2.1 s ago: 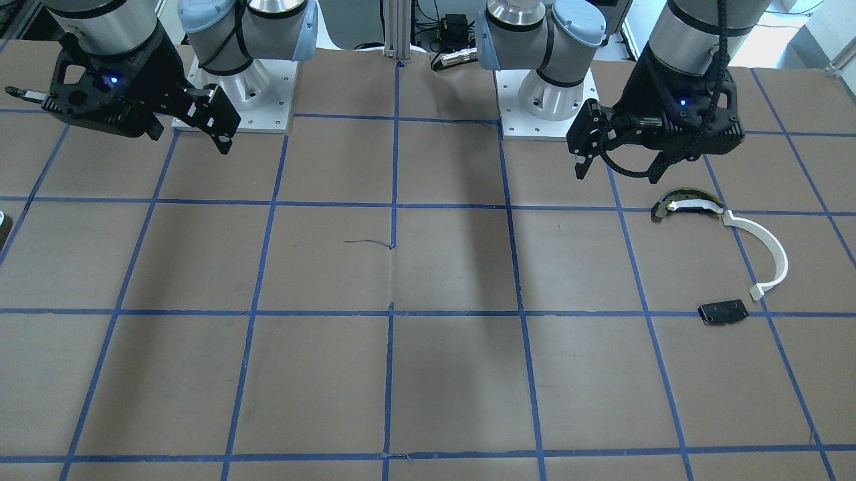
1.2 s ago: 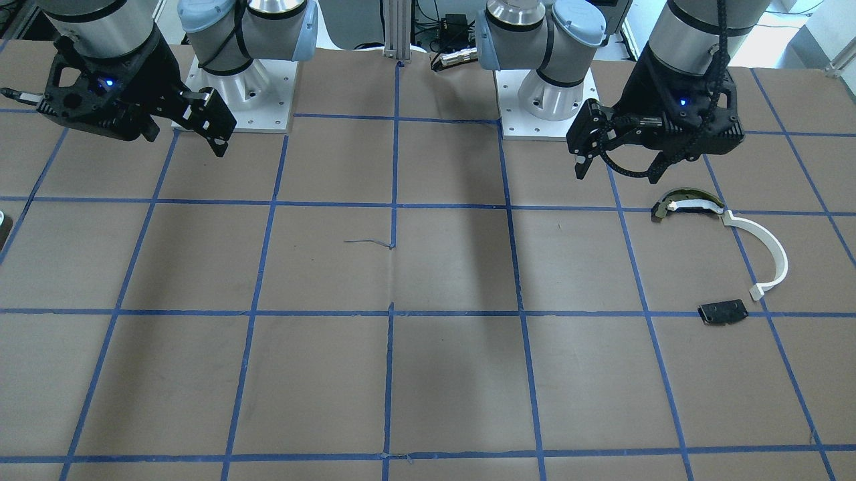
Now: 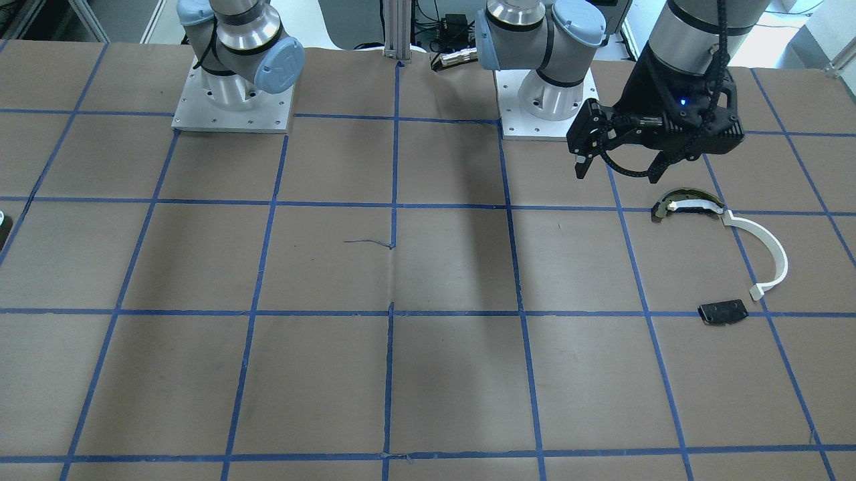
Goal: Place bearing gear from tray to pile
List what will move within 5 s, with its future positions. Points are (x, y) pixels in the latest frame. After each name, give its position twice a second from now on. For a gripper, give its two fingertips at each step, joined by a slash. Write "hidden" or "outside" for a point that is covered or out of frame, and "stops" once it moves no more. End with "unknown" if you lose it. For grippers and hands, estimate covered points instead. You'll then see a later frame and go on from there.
robot's right gripper: outside outside outside outside outside outside outside outside (99, 300)/(83, 304) (301, 286)/(287, 288) (381, 269)/(369, 270)

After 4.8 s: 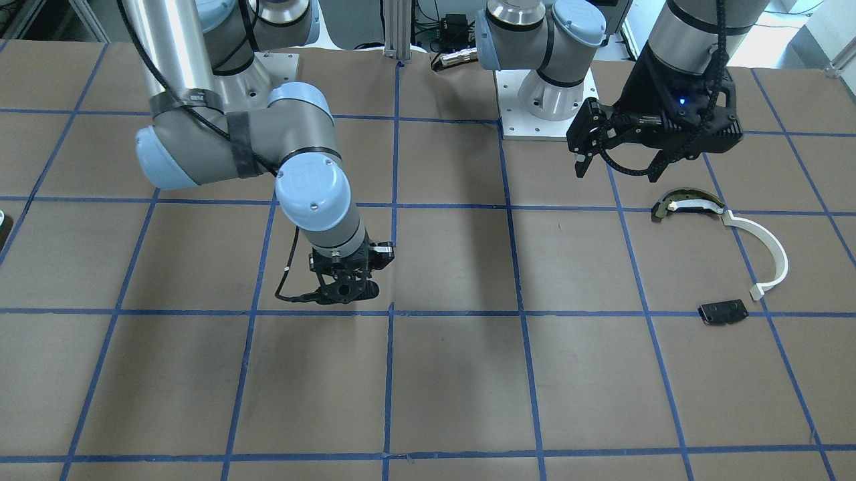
robot's left gripper: (646, 179)/(580, 174) (646, 178)/(580, 174) (645, 175)/(580, 171) (578, 182)/(518, 175) (465, 213)/(414, 210) (437, 247)/(390, 246) (435, 254)/(391, 254) (431, 259)/(391, 259) (422, 264)/(395, 263) (414, 267)/(400, 267) (449, 275)/(437, 274)
robot's right gripper: (363, 271)/(351, 273) (402, 260)/(391, 262) (405, 265)/(376, 268) (279, 299)/(227, 293) (85, 291)/(32, 278) outside outside outside outside outside outside

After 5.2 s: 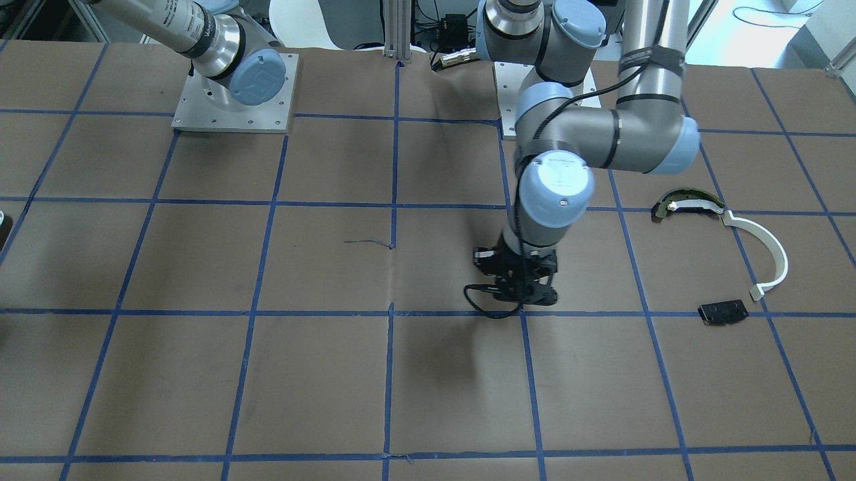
robot's left gripper: (509, 281)/(497, 279) (639, 272)/(626, 269) (689, 270)/(678, 268) (697, 275)/(686, 273) (714, 277)/(692, 273) (681, 282)/(646, 279) (591, 278)/(555, 278) (478, 265)/(444, 265) (432, 266)/(401, 267) (428, 264)/(397, 266) (425, 263)/(399, 264)
robot's right gripper: outside outside (148, 288)/(137, 285) (331, 267)/(320, 265) (403, 254)/(392, 251) (417, 266)/(398, 261) (375, 287)/(327, 275) (257, 243)/(203, 234) (202, 216)/(143, 202) (198, 189)/(137, 175) (205, 175)/(142, 166)

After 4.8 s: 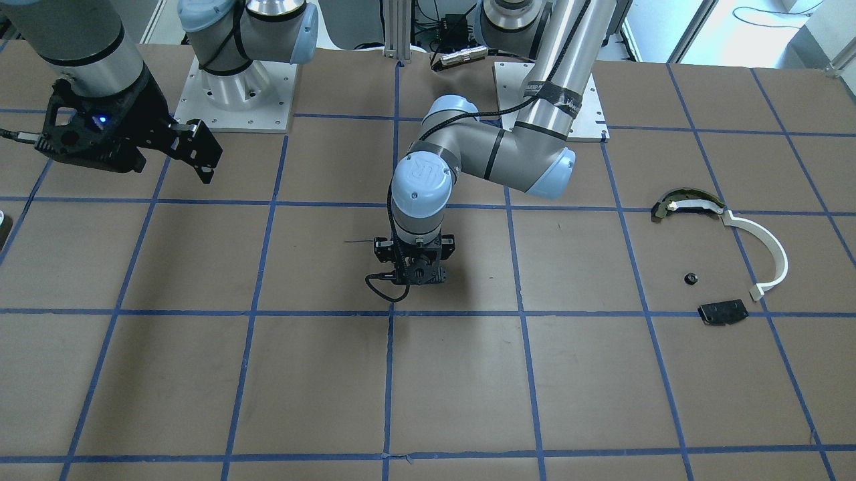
robot's left gripper: (428, 263)/(397, 265) (418, 264)/(407, 265) (454, 269)/(442, 269) (601, 269)/(589, 267) (683, 270)/(672, 268) (684, 280)/(673, 278) (682, 281)/(671, 279) (703, 280)/(661, 274) (693, 275)/(648, 269) (690, 267)/(649, 263) (686, 274)/(649, 271)
robot's right gripper: (206, 177)/(144, 167) (207, 174)/(144, 166) (215, 171)/(152, 165) stops

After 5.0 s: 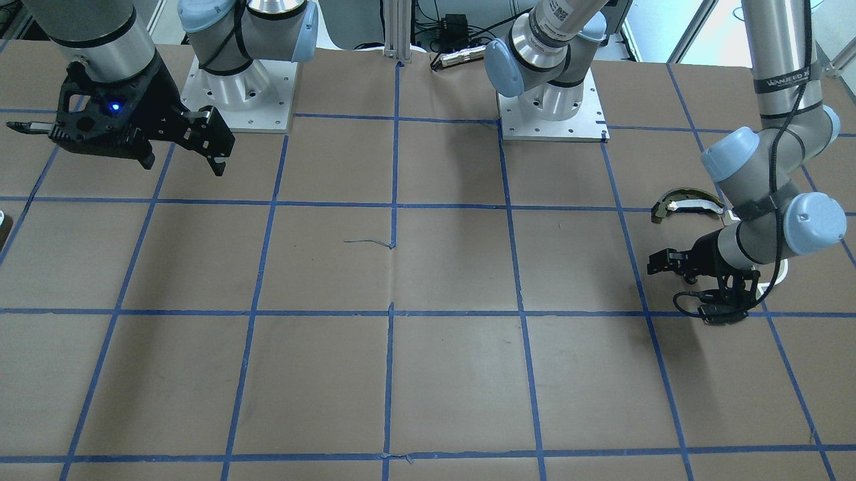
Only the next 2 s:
robot's left gripper: (686, 273)/(649, 270) (685, 276)/(662, 274) (680, 260)/(638, 251) (646, 210)/(584, 200) (628, 158)/(563, 150)

